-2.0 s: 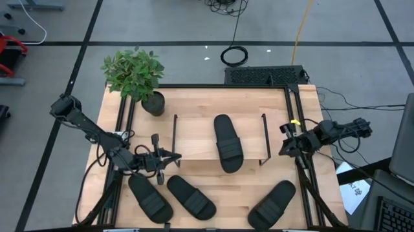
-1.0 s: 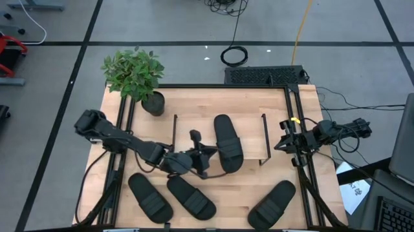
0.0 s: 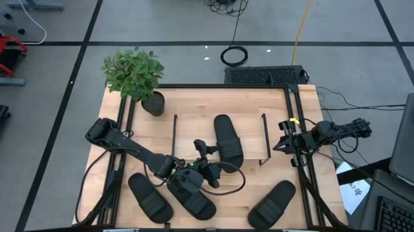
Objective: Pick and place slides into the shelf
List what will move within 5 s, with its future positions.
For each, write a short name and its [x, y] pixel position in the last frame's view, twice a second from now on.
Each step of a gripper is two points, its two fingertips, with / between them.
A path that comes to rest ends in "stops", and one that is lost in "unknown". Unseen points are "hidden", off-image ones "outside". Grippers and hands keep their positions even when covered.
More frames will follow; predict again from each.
black slide sandal: [228, 144] [228, 144] [228, 143] [228, 143] [228, 143] [227, 142] [234, 146] [240, 143] [244, 141] stops
robot's left gripper: [224, 146]/[228, 159] [232, 150]/[233, 161] [230, 149]/[232, 162] [227, 146]/[230, 159] [229, 146]/[230, 153] [230, 153]/[230, 153] [237, 153]/[237, 153] [244, 151]/[244, 151] [244, 151]/[244, 152] [245, 151]/[244, 155] [242, 154]/[242, 162]

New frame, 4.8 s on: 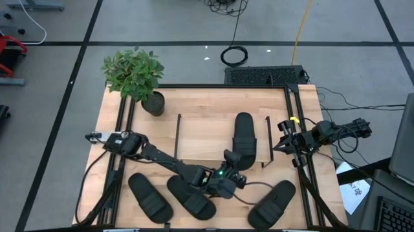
robot's left gripper: [245, 151]/[244, 158] [225, 166]/[228, 173] [217, 207]/[218, 215] [217, 183]/[216, 192] [191, 165]/[193, 174] [189, 183]/[187, 194] [187, 188]/[186, 197] [187, 197]/[187, 206] [188, 197]/[188, 205] [189, 200]/[189, 208] [191, 198]/[191, 206]

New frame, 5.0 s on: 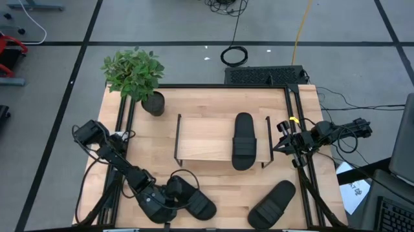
black slide sandal: [191, 198] [190, 200] [188, 201] [188, 198] [191, 180] [196, 149] [204, 133] [215, 139] [217, 137] stops
robot's left gripper: [191, 198]/[191, 206] [194, 200]/[194, 208] [192, 211]/[192, 211] [184, 215]/[184, 216] [198, 190]/[197, 190] [194, 147]/[194, 147] [199, 145]/[199, 145] [211, 146]/[211, 146] [212, 143]/[212, 144] [215, 140]/[215, 140] [218, 138]/[217, 140]

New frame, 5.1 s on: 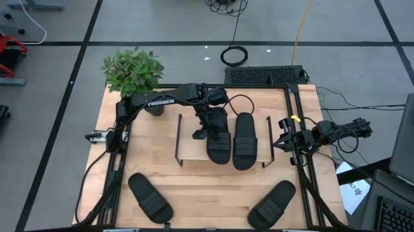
robot's left gripper: [218, 138]/[217, 140] [219, 138]/[216, 142] [218, 142]/[218, 142] [218, 144]/[218, 144] [218, 143]/[218, 143] [219, 140]/[217, 144] [221, 138]/[216, 148] [224, 130]/[218, 144] [210, 140]/[203, 149] [197, 135]/[196, 136] [185, 154]/[185, 154]

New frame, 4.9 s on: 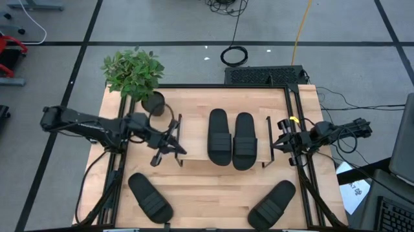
black slide sandal: [245, 142] [245, 142] [245, 142] [245, 142] [245, 142] [245, 142] [245, 142] [245, 142] [245, 141] [245, 138] [246, 132]
robot's left gripper: [186, 153]/[186, 153] [178, 151]/[178, 151] stops
robot's right gripper: [271, 146]/[271, 146] [268, 142]/[268, 142] [272, 126]/[273, 117] [253, 136]/[252, 125] [249, 134]/[246, 126] [247, 141]/[244, 135] [248, 148]/[245, 141] [246, 144]/[245, 143] [246, 142]/[246, 142] [247, 140]/[247, 140] [249, 140]/[249, 140]

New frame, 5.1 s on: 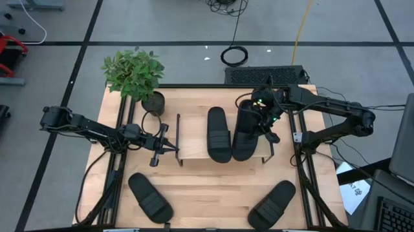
robot's right gripper: [249, 138]/[249, 138] [248, 140]/[248, 140] [247, 136]/[247, 136] [246, 137]/[245, 136] [247, 139]/[244, 135] [248, 136]/[244, 128] [257, 132]/[254, 127] [259, 142]/[259, 142] [268, 142]/[268, 141] [278, 153]/[278, 153] [285, 162]/[285, 162]

